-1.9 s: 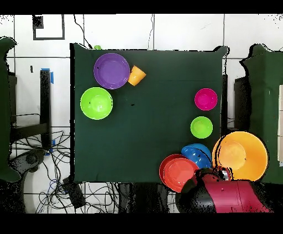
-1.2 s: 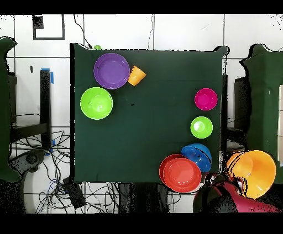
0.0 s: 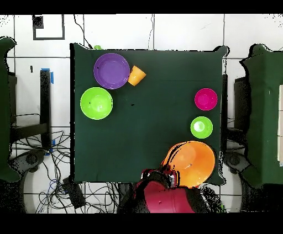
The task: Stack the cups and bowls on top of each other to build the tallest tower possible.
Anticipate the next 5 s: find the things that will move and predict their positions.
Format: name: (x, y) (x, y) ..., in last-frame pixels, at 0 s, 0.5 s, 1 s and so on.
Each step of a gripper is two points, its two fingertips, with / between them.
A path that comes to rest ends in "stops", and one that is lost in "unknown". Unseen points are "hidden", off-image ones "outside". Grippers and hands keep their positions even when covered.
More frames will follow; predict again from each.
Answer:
large orange bowl: (190, 164) (183, 172) (193, 185) (194, 190) (190, 188) (185, 182) (183, 178) stops
gripper: (166, 166)/(166, 166) (160, 173)/(160, 173) (172, 191)/(172, 191) (172, 198)/(172, 198) (169, 196)/(173, 196) (166, 194)/(175, 195) (166, 192)/(175, 194) (177, 191)/(186, 196) (186, 173)/(196, 178) (195, 150)/(204, 156) (216, 144)/(225, 150)

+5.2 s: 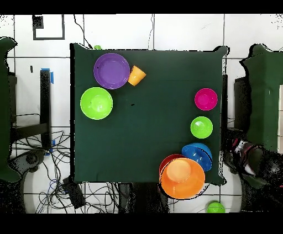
gripper: (236, 142)/(244, 147) (248, 137)/(256, 139) (231, 128)/(239, 130) (215, 116)/(223, 116) (212, 114)/(220, 114) (211, 119)/(219, 119) (209, 128)/(217, 128) (204, 134)/(213, 134) (197, 133)/(205, 133) (191, 134)/(199, 134) (189, 140)/(197, 140)

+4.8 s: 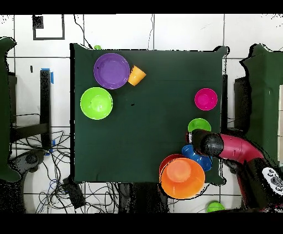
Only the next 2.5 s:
small green bowl: (199, 129) (201, 136) (202, 137) (204, 138) (210, 136) (215, 131)
blue bowl: (197, 157) (200, 159) (203, 160) (203, 160) (205, 158) (207, 155)
gripper: (189, 136)/(197, 135) (189, 140)/(197, 140) (191, 140)/(196, 140) (195, 140)/(195, 140) (198, 141)/(198, 141) (205, 142)/(211, 142)

